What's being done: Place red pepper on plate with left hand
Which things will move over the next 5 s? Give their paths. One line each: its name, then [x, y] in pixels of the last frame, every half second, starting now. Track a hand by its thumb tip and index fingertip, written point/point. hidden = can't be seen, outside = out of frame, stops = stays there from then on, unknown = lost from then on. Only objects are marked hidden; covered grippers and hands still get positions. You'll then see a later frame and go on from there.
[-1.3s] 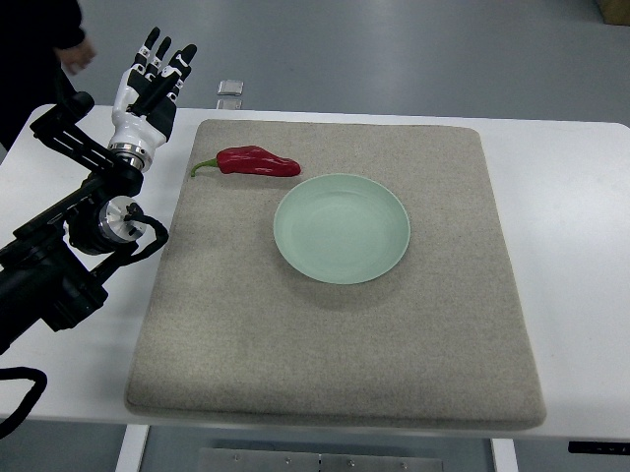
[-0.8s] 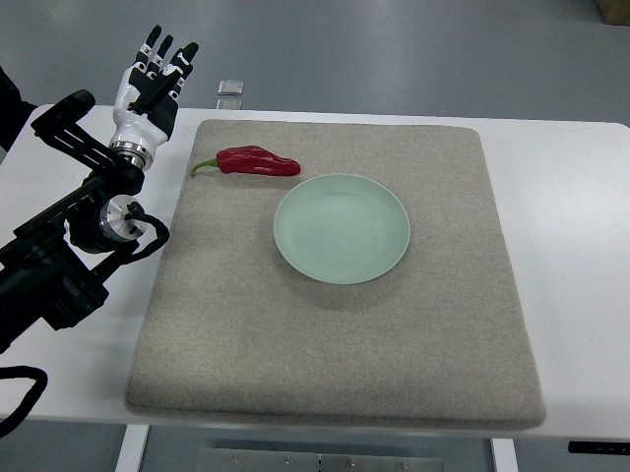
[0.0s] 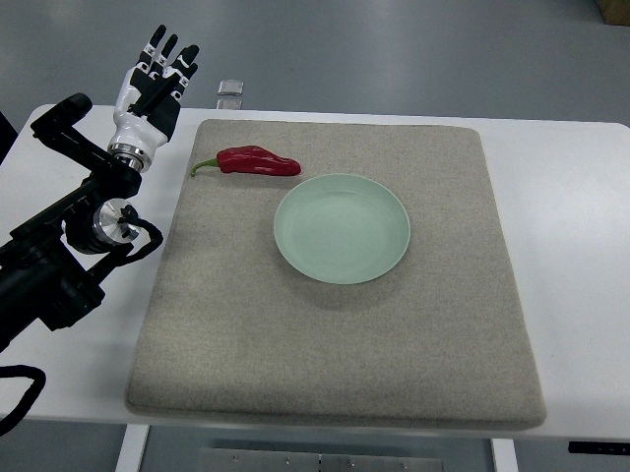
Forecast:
red pepper: [252, 162] [252, 162] [252, 162] [252, 162] [252, 162] [252, 162] [252, 162] [252, 162] [252, 163] [258, 164] [289, 164]
black and white robot hand: [196, 46]/[163, 26] [212, 54]/[176, 24] [249, 91]/[222, 30] [263, 130]/[257, 62] [262, 149]/[271, 94] [263, 161]/[280, 115] [258, 167]/[275, 126] [253, 174]/[270, 138] [251, 175]/[267, 144] [256, 173]/[272, 147] [286, 173]/[303, 147]

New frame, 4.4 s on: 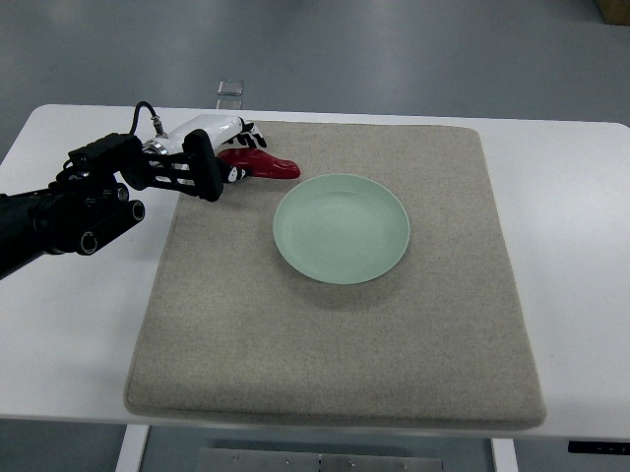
red pepper: [252, 164] [283, 164] [314, 164] [346, 163] [364, 208] [358, 219] [352, 220] stops
black and white robot hand: [250, 173]/[266, 147] [281, 173]/[297, 147] [311, 173]/[329, 147] [342, 173]/[360, 148] [360, 217]/[383, 196] [354, 227]/[376, 207] [346, 205]/[361, 172] [340, 148]/[338, 82] [295, 74]/[263, 14] [221, 38]/[180, 14] [194, 35]/[155, 23]

